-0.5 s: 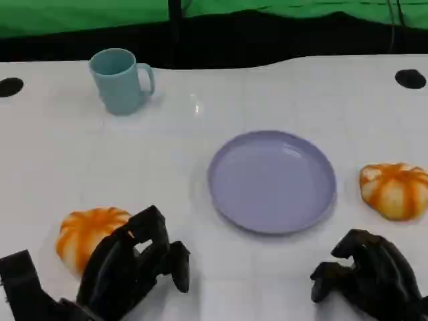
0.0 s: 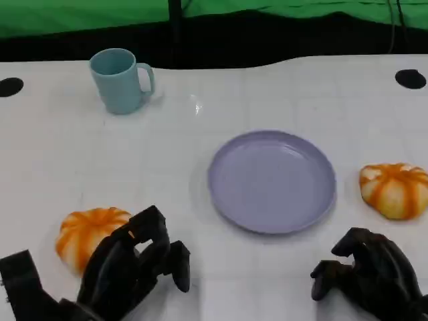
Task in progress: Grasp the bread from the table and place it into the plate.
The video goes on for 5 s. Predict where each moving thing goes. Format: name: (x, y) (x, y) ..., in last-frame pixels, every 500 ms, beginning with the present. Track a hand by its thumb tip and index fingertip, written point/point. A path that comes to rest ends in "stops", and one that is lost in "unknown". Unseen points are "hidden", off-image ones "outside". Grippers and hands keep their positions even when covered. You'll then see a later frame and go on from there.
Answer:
orange-striped round bread: (96, 242) (96, 242) (96, 242) (96, 242) (96, 242) (96, 241) (96, 239) (96, 235) (96, 232) (99, 222) (107, 207)
left black robot hand: (184, 290)/(165, 259) (179, 273)/(173, 237) (174, 257)/(180, 214) (164, 251)/(174, 188) (138, 258)/(154, 182) (115, 267)/(134, 195) (108, 264)/(126, 203) (106, 255)/(124, 205) (104, 246)/(121, 207) (117, 237)/(123, 201) (129, 214)/(128, 192)

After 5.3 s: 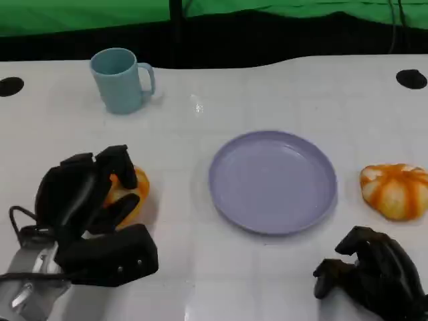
orange-striped round bread: (112, 197) (122, 186) (161, 164) (196, 160) (231, 157) (251, 169) (251, 190) stops
left black robot hand: (137, 198)/(132, 186) (148, 189)/(140, 175) (188, 169)/(179, 152) (222, 164)/(215, 152) (256, 160)/(251, 151) (273, 167)/(280, 149) (266, 182)/(294, 134) (258, 186)/(290, 118) (252, 195)/(274, 129) (227, 207)/(241, 164) (197, 229)/(201, 213)
right black robot hand: (319, 296)/(337, 250) (318, 295)/(336, 249) (317, 293)/(334, 247) (315, 294)/(332, 249) (314, 296)/(330, 250) stops

